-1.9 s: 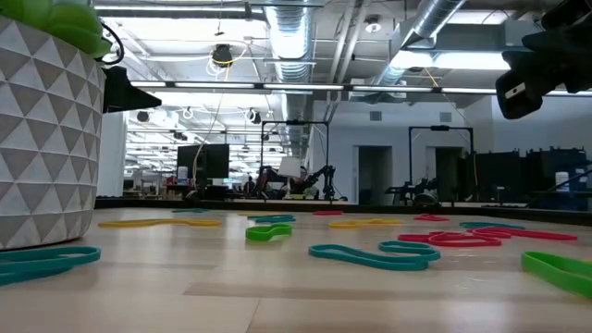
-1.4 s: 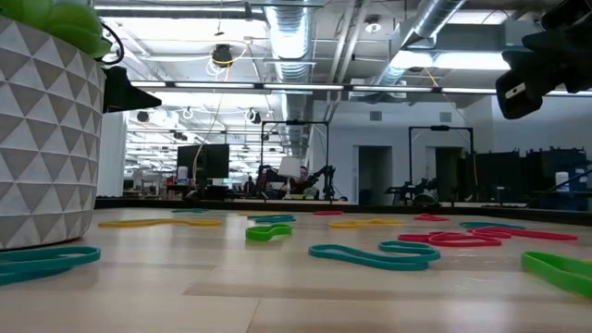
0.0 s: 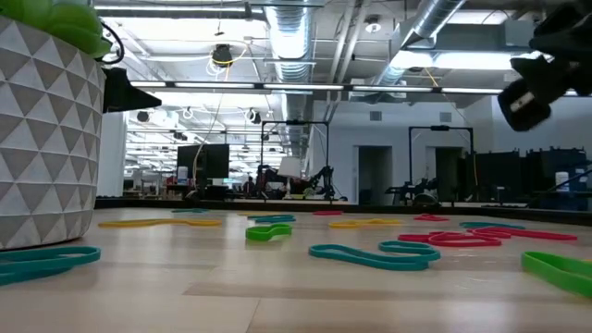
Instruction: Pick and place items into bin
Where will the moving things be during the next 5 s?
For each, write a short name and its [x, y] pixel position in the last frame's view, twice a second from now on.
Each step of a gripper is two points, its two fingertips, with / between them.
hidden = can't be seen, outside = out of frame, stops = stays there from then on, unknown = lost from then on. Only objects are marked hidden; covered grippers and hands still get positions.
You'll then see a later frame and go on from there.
robot's left gripper: [157, 105]/[160, 105] [162, 95]/[164, 92] [165, 34]/[165, 30] [202, 61]/[203, 58] [233, 56]/[236, 55] [234, 48]/[237, 46] [234, 49]/[237, 45] [234, 49]/[237, 46] [234, 49]/[237, 45] [234, 44]/[237, 39] [239, 45]/[240, 38]
robot's right gripper: [532, 47]/[514, 63] [557, 32]/[542, 56] [503, 21]/[489, 33] outside/[483, 7] [470, 30]/[467, 36] [469, 30]/[467, 37] [462, 52]/[461, 57] [459, 70]/[459, 75] [463, 91]/[460, 94] [442, 73]/[441, 77] [477, 185]/[475, 180]

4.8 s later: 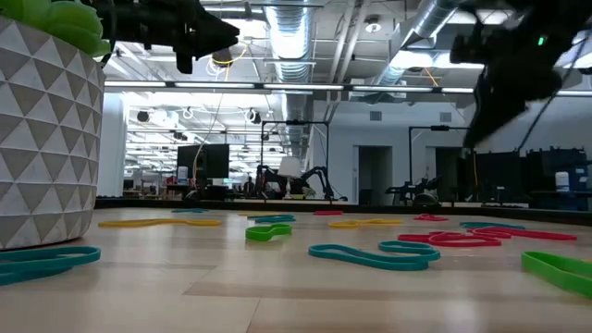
teal rubber band: [492, 226] [492, 226] [492, 226] [491, 226] [485, 213] hidden hidden hidden hidden hidden hidden
robot's right gripper: [467, 151]/[466, 149] [498, 215]/[493, 210] [496, 225]/[492, 222] [486, 233]/[483, 230] [474, 198]/[474, 198] [583, 95]/[583, 95] outside outside outside outside outside

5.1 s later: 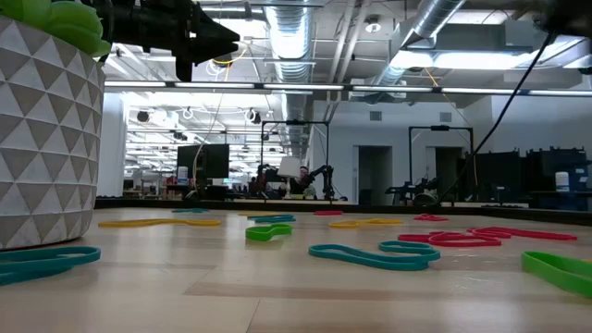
robot's left gripper: [238, 46]/[239, 39] [238, 48]/[239, 41] [238, 53]/[239, 46] [237, 59]/[239, 53] [238, 54]/[240, 47] stops
robot's right gripper: outside/[586, 67] [465, 125]/[443, 135] [443, 182]/[409, 190] [442, 234]/[410, 235] [435, 256]/[408, 251] [424, 290]/[418, 288] [473, 89]/[473, 89] outside outside outside outside

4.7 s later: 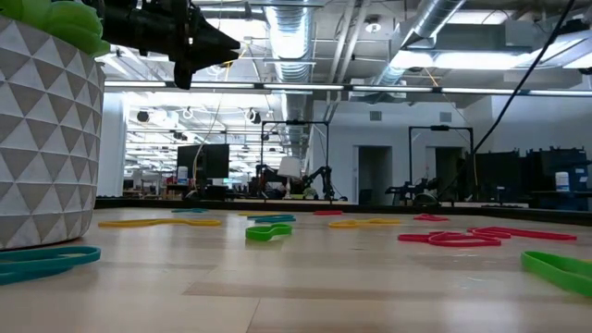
teal rubber band: [191, 211] [191, 211] [191, 211] [191, 211] [191, 211] [191, 211] [191, 211] [191, 211] [191, 211] [203, 207] [215, 203]
robot's left gripper: [238, 55]/[240, 47] [238, 55]/[240, 47] [238, 55]/[240, 47] [237, 61]/[239, 54] [231, 79]/[234, 73] [226, 114]/[231, 112] [215, 189]/[221, 190] [199, 191]/[205, 192] [197, 202]/[204, 203] [189, 215]/[196, 217] [213, 207]/[213, 207]
robot's right gripper: outside outside outside [357, 7]/[355, 11] [342, 42]/[341, 45] [339, 60]/[340, 62] [340, 70]/[341, 71] [340, 72]/[340, 73] [340, 72]/[341, 73] [338, 70]/[339, 72] [311, 42]/[312, 44]

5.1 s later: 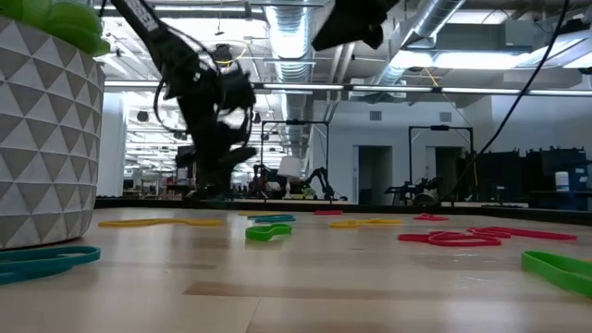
teal rubber band: [217, 202] [277, 132] [294, 113] [295, 105] [295, 105] [294, 106] [292, 107] [292, 107] [294, 106] [297, 106] [299, 105]
robot's left gripper: [229, 194]/[229, 194] [287, 125]/[287, 125] [297, 106]/[297, 106] [296, 98]/[296, 98] [296, 98]/[296, 98] [297, 97]/[297, 97] [292, 103]/[292, 103] [298, 96]/[298, 96] [298, 95]/[298, 95] [303, 89]/[303, 89] [302, 89]/[302, 89]
robot's right gripper: [315, 49]/[316, 51] [361, 95]/[362, 95] [378, 113]/[376, 115] [336, 83]/[336, 86] [324, 65]/[321, 67] [306, 120]/[304, 113] [325, 108]/[325, 98] [312, 95]/[311, 85] [302, 95]/[301, 86] [303, 96]/[302, 88] [307, 99]/[307, 98]

